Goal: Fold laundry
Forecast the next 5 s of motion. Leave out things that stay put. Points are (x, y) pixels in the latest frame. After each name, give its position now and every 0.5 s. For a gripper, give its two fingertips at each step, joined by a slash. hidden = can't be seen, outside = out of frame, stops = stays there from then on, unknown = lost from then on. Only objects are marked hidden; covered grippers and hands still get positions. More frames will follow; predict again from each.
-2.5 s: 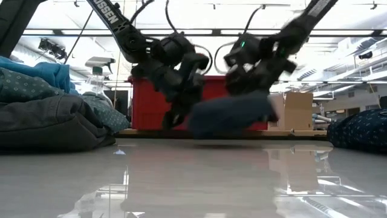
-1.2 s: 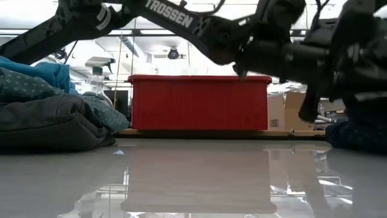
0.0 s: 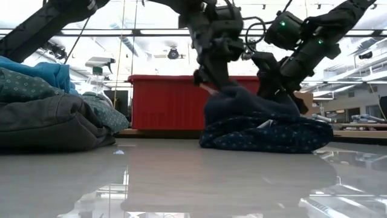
plain navy folded garment: (249, 110) (248, 113) (248, 113) (248, 113) (248, 113) (248, 113) (248, 113) (248, 113) (248, 115) (243, 113) (244, 82)
navy patterned folded shirt: (267, 134) (267, 134) (267, 134) (267, 134) (267, 134) (267, 134) (267, 134) (267, 134) (266, 134) (269, 132) (281, 105)
robot's left gripper: (224, 93)/(226, 90) (199, 76)/(204, 69) (187, 68)/(193, 67) (194, 82)/(199, 81) (197, 86)/(200, 84) (203, 55)/(207, 50) (214, 42)/(223, 24) (194, 114)/(215, 97) (199, 142)/(221, 125) (221, 134)/(228, 128) (235, 88)/(237, 85)
robot's right gripper: (251, 110)/(257, 117) (246, 69)/(257, 86) (247, 65)/(258, 83) (248, 64)/(260, 82) (249, 68)/(262, 85) (274, 94)/(292, 107) (276, 102)/(302, 123) (274, 113)/(299, 138) (257, 119)/(278, 147) (242, 126)/(246, 132) (242, 86)/(245, 93)

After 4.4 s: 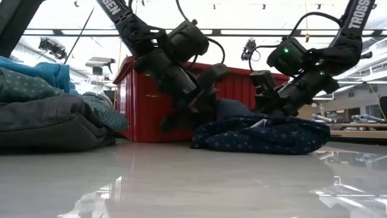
plain navy folded garment: (242, 117) (247, 96) (235, 29) (215, 41) hidden hidden hidden hidden hidden hidden hidden
navy patterned folded shirt: (265, 135) (287, 119) (254, 46) (220, 58) hidden hidden hidden hidden hidden hidden hidden
red plastic bin: (199, 101) (199, 101) (199, 101) (199, 101) (199, 101) (201, 101) (204, 101) (206, 101) (206, 101) (211, 101) (218, 103)
robot's left gripper: (214, 139)/(225, 131) (235, 104)/(237, 100) (227, 32)/(228, 28) (207, 29)/(209, 26) (195, 85)/(197, 84) (184, 108)/(191, 103) (180, 85)/(187, 78) (185, 73)/(192, 67) (209, 54)/(215, 47) (204, 78)/(213, 72) (186, 87)/(194, 85)
robot's right gripper: (244, 129)/(251, 140) (243, 98)/(246, 106) (235, 25)/(235, 33) (214, 17)/(215, 23) (207, 78)/(209, 81) (222, 97)/(233, 105) (233, 105)/(243, 110) (246, 104)/(256, 107) (247, 72)/(254, 76) (258, 101)/(265, 104) (262, 92)/(270, 96)

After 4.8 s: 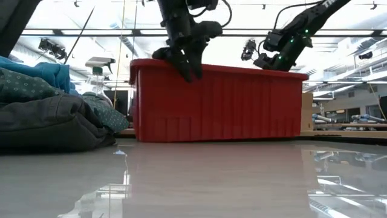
gray folded trousers: (42, 124) (42, 124) (42, 124) (42, 124) (42, 124) (46, 126) (58, 129) (89, 130) (120, 131) (151, 132) (174, 132)
teal patterned folded shirt: (51, 99) (51, 99) (51, 99) (51, 99) (51, 99) (53, 100) (61, 101) (89, 100) (117, 99) (145, 99) (170, 105)
bright blue folded garment: (33, 77) (33, 77) (33, 77) (33, 77) (33, 77) (32, 79) (40, 82) (85, 82) (130, 82) (170, 83) (183, 86)
robot's left gripper: (189, 91)/(198, 89) (171, 88)/(176, 88) (160, 57)/(162, 53) (146, 15)/(153, 6) (92, 7)/outside outside outside/(5, 137) (120, 132)/(132, 124) (97, 83)/(127, 69) (37, 127)/(90, 108) (102, 152)/(139, 124)
robot's right gripper: (259, 95)/(266, 99) (258, 80)/(265, 85) (232, 40)/(237, 50) outside (150, 12)/(155, 37) (109, 33)/(117, 57) outside/(118, 23) outside (200, 41)/(203, 61) (218, 93)/(227, 115) (205, 120)/(215, 143)

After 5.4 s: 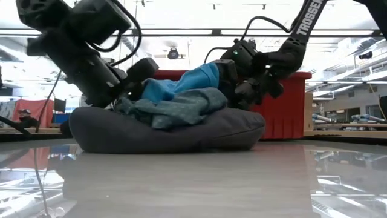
gray folded trousers: (167, 130) (173, 130) (182, 127) (191, 124) (200, 121) (194, 128) (225, 130) (236, 84) (234, 25) (210, 17) (188, 65)
teal patterned folded shirt: (172, 108) (175, 110) (185, 104) (196, 97) (206, 90) (198, 99) (222, 95) hidden hidden (209, 2) (193, 56)
bright blue folded garment: (181, 85) (183, 88) (192, 83) (200, 77) (209, 72) (211, 83) (215, 78) hidden hidden hidden (194, 44)
robot's left gripper: (135, 143)/(158, 125) (150, 137)/(157, 132) (168, 130)/(174, 124) (182, 114)/(188, 106) (169, 122)/(177, 115) (162, 130)/(170, 125) (195, 149)/(202, 142) (205, 114)/(211, 106) (209, 24)/(214, 15) (198, 14)/(202, 9) (182, 66)/(185, 63)
robot's right gripper: (195, 115)/(204, 142) (193, 127)/(197, 136) (197, 120)/(201, 129) (205, 93)/(208, 103) (220, 103)/(232, 129) (237, 124)/(256, 146) (214, 125)/(233, 153) (216, 104)/(222, 118) (219, 11)/(219, 25) (209, 0)/(209, 10) (191, 53)/(193, 60)

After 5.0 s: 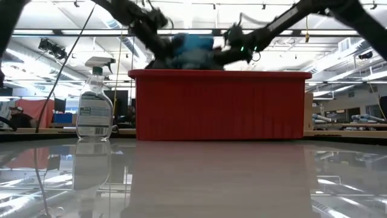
red plastic bin: (220, 105) (216, 105) (207, 104) (207, 104) (207, 104) (207, 104) (207, 104) (207, 104) (205, 103) (200, 101) (199, 101)
bright blue folded garment: (194, 44) hidden hidden (183, 73) hidden hidden hidden hidden hidden hidden hidden
robot's left gripper: (180, 71)/(183, 68) (168, 110)/(180, 105) (158, 91)/(168, 90) (167, 84)/(177, 83) (162, 85)/(172, 85) (170, 54)/(181, 51) (179, 58)/(189, 55) (187, 64)/(189, 63) (182, 83)/(182, 83) (179, 81)/(179, 81) outside
robot's right gripper: (190, 57)/(192, 64) (209, 95)/(221, 107) (219, 73)/(231, 82) (191, 68)/(197, 79) (189, 106)/(190, 106) (191, 63)/(195, 69) (216, 36)/(218, 45) (249, 46)/(249, 46) (242, 79)/(242, 79) (242, 71)/(242, 71) outside

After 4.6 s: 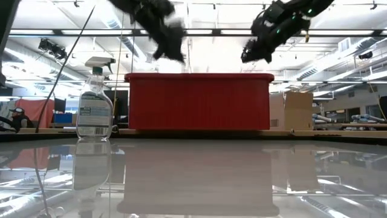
robot's left gripper: (185, 68)/(185, 68) outside (163, 15)/(163, 15) (161, 18)/(161, 18) (157, 27)/(157, 27) (147, 40)/(147, 40) (112, 47)/(112, 47) (106, 62)/(106, 62) (103, 67)/(103, 67) (106, 60)/(106, 60) (103, 56)/(103, 56)
robot's right gripper: (242, 63)/(242, 63) outside outside (303, 20)/(303, 21) (306, 16)/(306, 16) (307, 13)/(307, 13) (309, 15)/(309, 15) (311, 27)/(311, 28) (306, 36)/(306, 37) (316, 11)/(316, 11) (326, 8)/(326, 8)

